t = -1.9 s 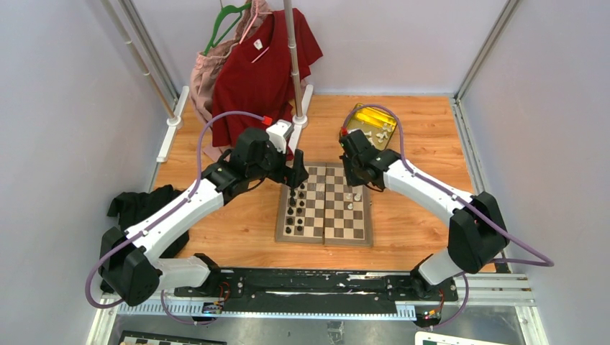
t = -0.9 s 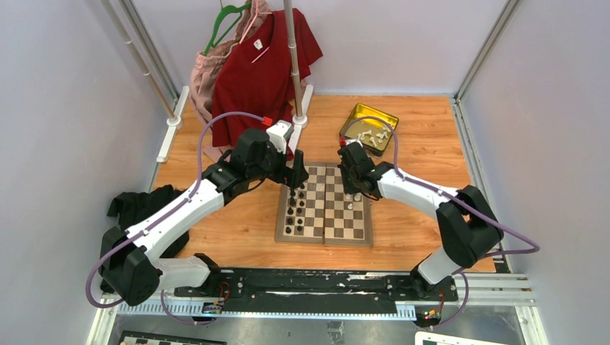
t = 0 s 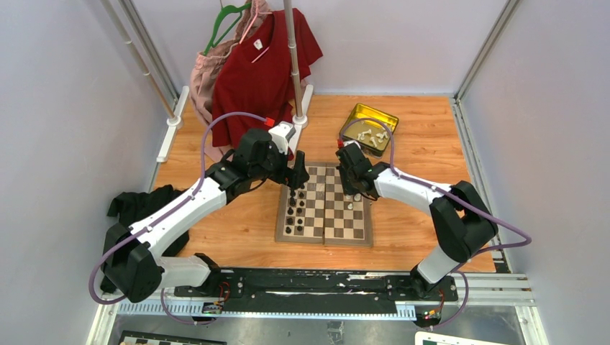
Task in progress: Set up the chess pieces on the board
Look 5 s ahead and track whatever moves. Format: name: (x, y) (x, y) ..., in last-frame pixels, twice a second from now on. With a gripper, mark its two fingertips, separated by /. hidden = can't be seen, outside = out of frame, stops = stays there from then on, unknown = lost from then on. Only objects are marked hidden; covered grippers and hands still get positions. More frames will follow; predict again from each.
right gripper: (344, 190)/(351, 190) (344, 190)/(352, 190) (348, 167)/(355, 167) (353, 139)/(360, 139) (354, 129)/(361, 129) (359, 134)/(367, 134) (360, 138)/(368, 138) (361, 137)/(367, 137) (361, 140)/(367, 140) (361, 144)/(367, 144) (361, 148)/(367, 148)

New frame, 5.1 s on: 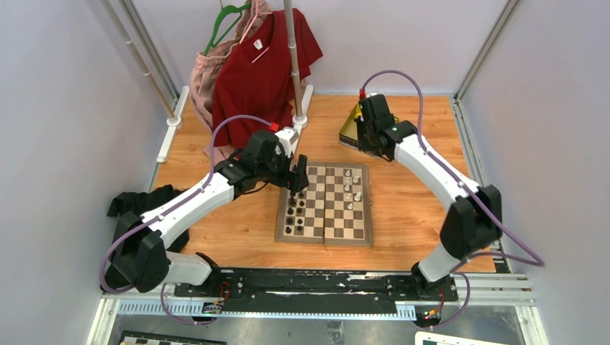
right gripper: (361, 150)/(367, 150) (357, 198)/(362, 198) (353, 219)/(358, 218) (349, 222)/(355, 221) (346, 220)/(352, 219) (345, 219)/(351, 218) (345, 218)/(351, 217) (345, 219)/(352, 218) (347, 219)/(354, 218) (349, 216)/(357, 215) (350, 212)/(358, 211)

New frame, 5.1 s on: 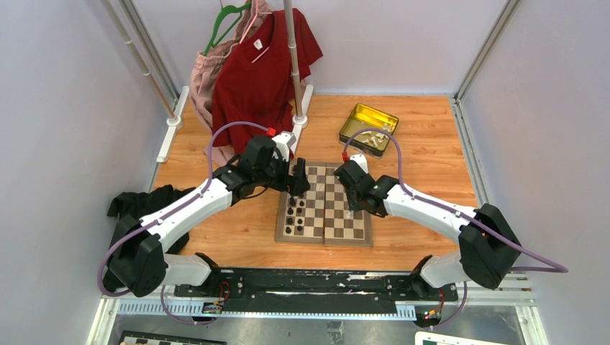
right gripper: (351, 211)/(358, 210) (349, 210)/(357, 209) (348, 211)/(356, 210) (349, 208)/(357, 207) (352, 172)/(359, 172) (353, 136)/(361, 136) (361, 134)/(369, 134) (368, 139)/(376, 139) (369, 144)/(376, 143) (370, 141)/(375, 140) (372, 134)/(377, 135)

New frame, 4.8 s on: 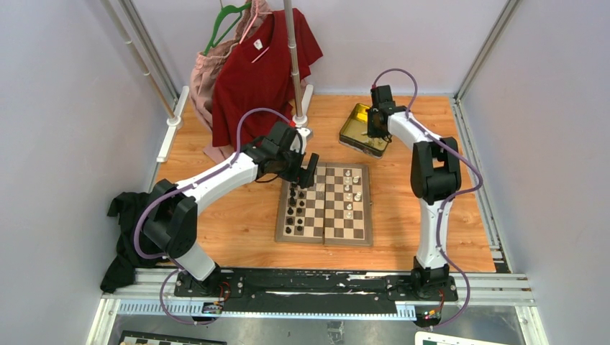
tall white chess piece: hidden hidden (363, 144) (342, 164) (335, 182) (337, 201) (338, 219) stops
left gripper: (298, 189)/(308, 188) (297, 189)/(307, 188) (295, 191)/(305, 189) (293, 192)/(302, 189) (290, 194)/(299, 190) (287, 196)/(297, 191) (285, 198)/(294, 193) stops
right gripper: (370, 138)/(375, 138) (374, 130)/(379, 131) (361, 142)/(366, 143) (339, 162)/(344, 162) (332, 181)/(337, 180) (334, 199)/(339, 198) (335, 218)/(340, 216) stops

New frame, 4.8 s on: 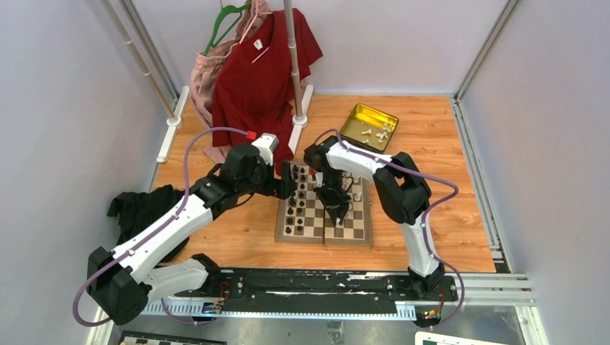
tall white chess piece: (337, 221) (337, 220) (337, 219) (337, 219) (337, 219) (337, 219) (337, 219) (337, 219) (335, 215) (332, 204) hidden
right gripper: (334, 223)/(342, 221) (334, 219)/(342, 217) (332, 213)/(342, 211) (334, 205)/(343, 203) (334, 212)/(342, 210) (332, 214)/(340, 212) (333, 217)/(340, 215) (334, 219)/(340, 217) (333, 214)/(338, 213) (330, 203)/(336, 202) (349, 201)/(354, 200)

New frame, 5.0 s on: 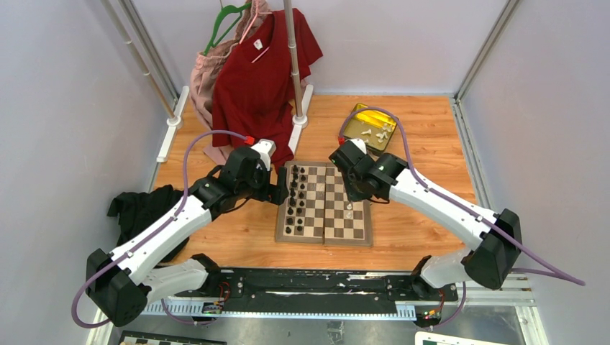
right gripper: (350, 201)/(356, 200) (352, 203)/(357, 202) (354, 205)/(359, 204) (353, 204)/(360, 203) (352, 204)/(360, 202) (351, 198)/(359, 196) (354, 178)/(362, 177) (365, 144)/(373, 144) (375, 115)/(382, 116) (375, 119)/(383, 120) (376, 123)/(383, 124)

